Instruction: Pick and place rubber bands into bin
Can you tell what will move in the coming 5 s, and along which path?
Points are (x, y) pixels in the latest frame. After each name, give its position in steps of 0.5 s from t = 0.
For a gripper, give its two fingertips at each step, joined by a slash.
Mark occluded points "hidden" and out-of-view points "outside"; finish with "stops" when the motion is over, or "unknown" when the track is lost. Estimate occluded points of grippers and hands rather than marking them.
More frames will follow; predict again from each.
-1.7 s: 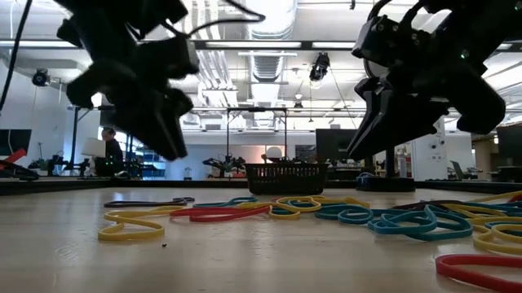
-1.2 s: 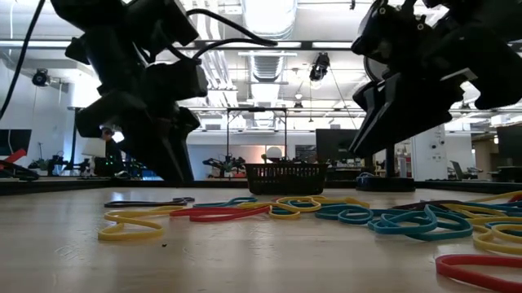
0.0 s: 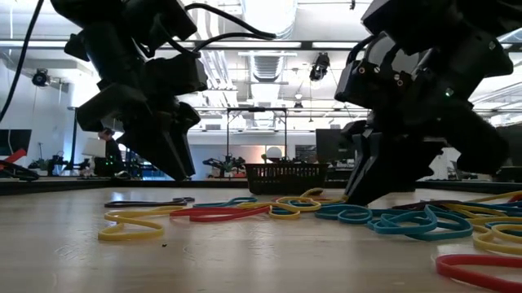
yellow rubber band: (324, 197) (307, 114) (294, 99) (288, 152) hidden hidden hidden hidden hidden hidden hidden
teal rubber band: (227, 203) (227, 203) (227, 203) (227, 203) (227, 203) (227, 203) (227, 203) (225, 203) (219, 203) (211, 200) (253, 147)
robot's left gripper: (190, 175)/(183, 178) (191, 175)/(183, 178) (198, 170)/(191, 173) (199, 170)/(192, 172) (198, 171)/(191, 173) (228, 146)/(222, 148) (247, 178)/(242, 184) (258, 204)/(257, 208) (232, 225)/(230, 226) (234, 205)/(234, 205) (265, 116)/(265, 116)
robot's right gripper: (348, 211)/(347, 210) (322, 121)/(322, 121) (301, 92)/(301, 92) (299, 158)/(299, 157) (292, 147)/(294, 147) (308, 98)/(308, 100) (356, 90)/(349, 94) (390, 79)/(380, 84) stops

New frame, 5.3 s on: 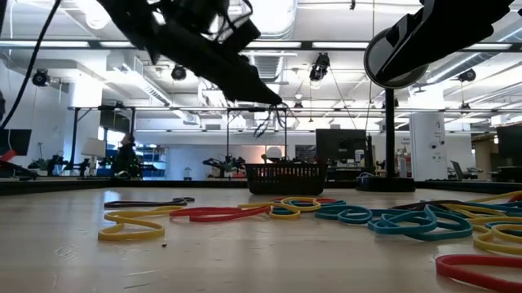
teal rubber band: (275, 120) (273, 152) (276, 163) hidden hidden hidden hidden hidden hidden hidden hidden
yellow rubber band: (484, 206) (484, 206) (484, 206) (484, 206) (483, 208) (482, 210) (447, 178) (394, 126) (320, 54) (306, 101) (294, 136)
robot's left gripper: (278, 101)/(278, 101) (273, 135)/(273, 135) (279, 145)/(282, 147) (257, 132)/(259, 132) (229, 100)/(222, 97) (226, 104)/(220, 102) (226, 105)/(220, 103) (225, 106)/(220, 104) (225, 107)/(219, 106) (219, 116)/(213, 115) (219, 116)/(213, 115)
robot's right gripper: (386, 76)/(379, 80) (386, 78)/(380, 82) (388, 83)/(382, 86) (410, 131)/(404, 131) (466, 180)/(457, 183) (492, 214)/(481, 214) (463, 196)/(463, 196) (376, 85)/(376, 85) (314, 41)/(314, 41) (299, 101)/(299, 101) (293, 119)/(293, 119)

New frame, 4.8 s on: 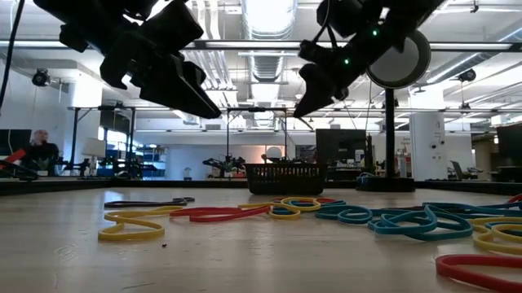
yellow rubber band: (297, 130) (291, 145) (285, 160) hidden hidden hidden hidden hidden hidden hidden hidden
black rubber band: (149, 203) (149, 203) (149, 203) (149, 203) (149, 203) (149, 203) (149, 203) (155, 203) (159, 199) (170, 194) (177, 195)
robot's left gripper: (219, 116)/(213, 115) (225, 109)/(219, 107) (220, 115)/(214, 114) (217, 119)/(210, 119) (179, 156)/(170, 158) (167, 188)/(152, 191) (171, 216)/(160, 221) (179, 222)/(173, 225) (165, 242)/(164, 242) (184, 211)/(184, 211) (196, 176)/(196, 176)
robot's right gripper: (294, 116)/(294, 116) (285, 131)/(285, 131) (278, 161)/(278, 161) (278, 147)/(283, 147) (307, 91)/(305, 95) (355, 77)/(346, 84) (364, 79)/(354, 85) (368, 103)/(359, 107) stops

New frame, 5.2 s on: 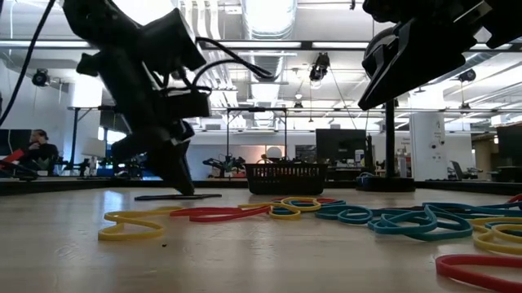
black rubber band: (178, 197) (178, 197) (178, 197) (176, 197) (175, 197) (177, 194) (192, 177) (229, 155) (267, 126) (285, 121) (281, 148)
robot's left gripper: (190, 192)/(190, 192) (193, 191)/(190, 197) (194, 187)/(190, 193) (185, 199)/(181, 202) (154, 238)/(154, 239) (180, 195)/(180, 195) (204, 157)/(204, 157) (245, 115)/(245, 115) (275, 78)/(275, 78) (278, 83)/(278, 83) (286, 130)/(286, 130)

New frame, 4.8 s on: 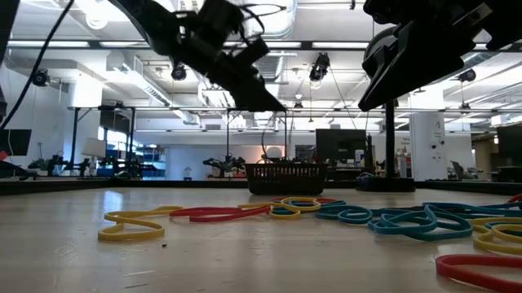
black rubber band: (279, 140) (284, 161) (284, 164) hidden hidden hidden hidden hidden hidden hidden hidden
black rubber band: (436, 211) (436, 211) (436, 211) (436, 211) (436, 211) (436, 211) (432, 209) (413, 202) (388, 179) (344, 94) (305, 72)
robot's left gripper: (281, 109)/(281, 109) (287, 153)/(287, 153) (286, 155)/(287, 158) (282, 140)/(282, 143) (237, 162)/(232, 164) (232, 150)/(227, 153) (234, 149)/(229, 152) (231, 153)/(226, 156) (232, 151)/(228, 154) (237, 148)/(233, 151) (239, 146)/(235, 149)
robot's right gripper: (368, 107)/(363, 109) (370, 109)/(364, 112) (370, 110)/(365, 112) (374, 117)/(369, 119) (421, 178)/(416, 179) (419, 171)/(412, 172) (413, 204)/(404, 203) (401, 222)/(396, 221) (373, 169)/(373, 169) (339, 76)/(339, 76) (303, 51)/(303, 51)

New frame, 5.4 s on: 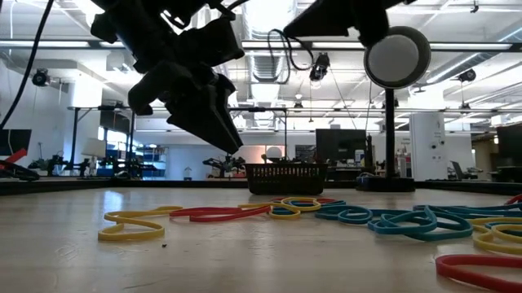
black rubber band: (290, 56) (290, 83) (293, 124) (294, 152) (290, 162) (289, 165) hidden hidden hidden hidden hidden
robot's left gripper: (239, 147)/(235, 149) (239, 146)/(236, 149) (234, 149)/(230, 152) (187, 132)/(183, 135) (166, 100)/(162, 99) (165, 102)/(161, 101) (178, 126)/(174, 127) (179, 170)/(170, 171) (182, 205)/(175, 205) (152, 251)/(146, 252) (157, 247)/(157, 247)
robot's right gripper: (285, 34)/(285, 34) (283, 65)/(283, 65) (283, 107)/(283, 107) (291, 131)/(291, 131) (289, 154)/(289, 154) (285, 150)/(287, 149) (295, 98)/(294, 100) (381, 66)/(371, 71) (414, 66)/(405, 68) (408, 67)/(400, 68) (405, 70)/(398, 71)

